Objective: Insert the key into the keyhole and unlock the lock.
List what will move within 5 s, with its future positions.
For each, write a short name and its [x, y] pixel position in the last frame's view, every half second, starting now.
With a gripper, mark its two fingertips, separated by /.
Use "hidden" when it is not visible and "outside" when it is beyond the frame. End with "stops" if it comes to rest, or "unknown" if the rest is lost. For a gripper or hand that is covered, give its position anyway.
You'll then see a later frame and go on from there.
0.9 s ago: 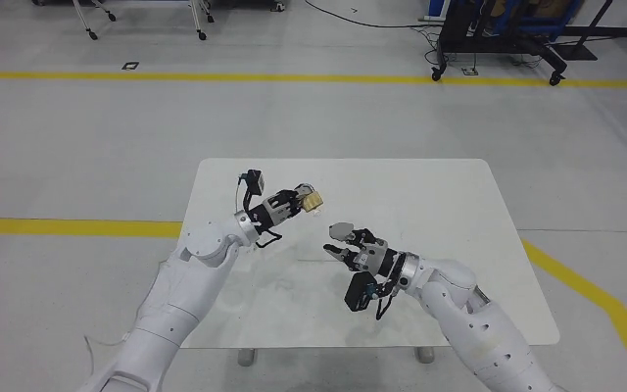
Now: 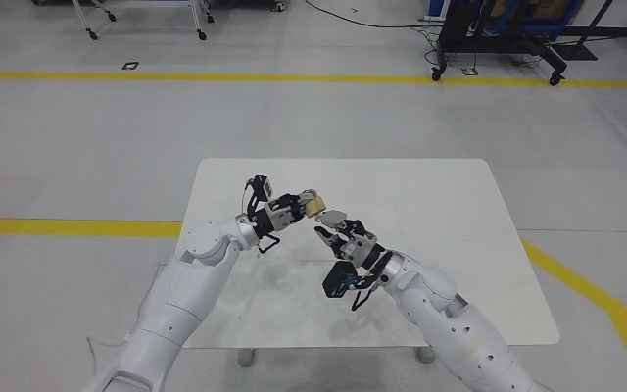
brass padlock: [312, 203] [313, 203] [313, 203] [312, 203] [310, 203] [316, 212] [334, 217] [339, 219] [335, 221] stops
small silver key: [318, 218] [318, 218] [318, 219] [318, 218] [318, 219] [318, 232] [340, 232] [348, 232] [342, 234] stops
robot's left gripper: [319, 193]/[319, 193] [319, 194]/[319, 194] [319, 194]/[319, 193] [318, 194]/[318, 194] [318, 192]/[318, 191] [325, 198]/[325, 198] [346, 214]/[347, 214] [338, 214]/[339, 214] [331, 216]/[358, 203] [300, 172]/[328, 158] [249, 135]/[294, 151]
robot's right gripper: [315, 230]/[325, 211] [318, 219]/[318, 219] [315, 233]/[324, 215] [314, 222]/[316, 218] [318, 216]/[318, 216] [337, 236]/[376, 195] [342, 239]/[390, 192] [342, 239]/[390, 192] [342, 239]/[390, 192] [343, 237]/[392, 191] [387, 212]/[453, 175]

